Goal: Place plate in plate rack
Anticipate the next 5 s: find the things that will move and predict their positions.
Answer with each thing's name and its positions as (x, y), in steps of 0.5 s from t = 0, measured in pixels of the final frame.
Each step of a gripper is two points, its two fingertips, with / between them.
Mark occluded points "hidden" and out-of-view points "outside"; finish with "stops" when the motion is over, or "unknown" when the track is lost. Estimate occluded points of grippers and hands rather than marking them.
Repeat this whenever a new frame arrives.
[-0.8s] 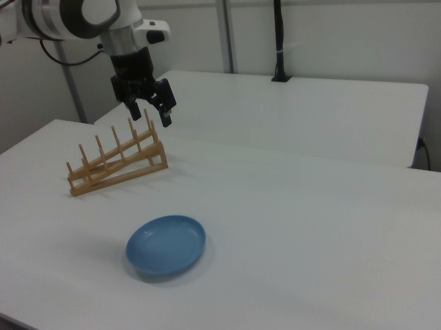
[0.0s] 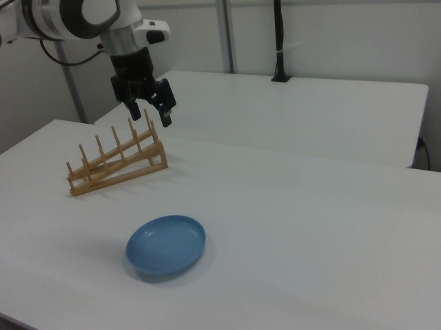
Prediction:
blue plate: (166, 245) (166, 245) (166, 245) (166, 245) (166, 245) (166, 245) (167, 244) (171, 227) (163, 188) (154, 149) (146, 112)
gripper: (167, 125)/(139, 119) (169, 125)/(140, 120) (185, 147)/(148, 151) (210, 184)/(176, 187) (213, 219)/(186, 220) (215, 232)/(186, 232) (214, 241)/(198, 240) (208, 237)/(205, 237) (207, 207)/(205, 207) (193, 159)/(191, 159) (161, 107)/(160, 107)

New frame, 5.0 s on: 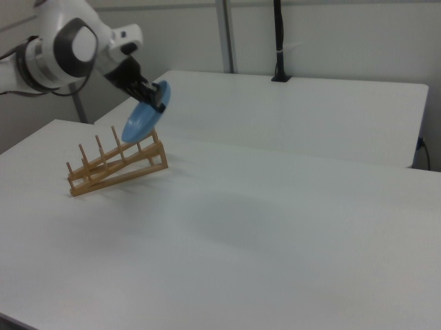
blue plate: (146, 112) (143, 105) (140, 98) (138, 95) (139, 107) (141, 119) stops
gripper: (163, 109)/(162, 109) (148, 73)/(147, 73) (140, 73)/(139, 74) (140, 88)/(140, 89) (145, 101)/(144, 101) (143, 110)/(143, 111) (145, 100)/(137, 104) (138, 95)/(127, 91) (124, 109)/(116, 98) (107, 116)/(100, 104) (124, 118)/(107, 108)

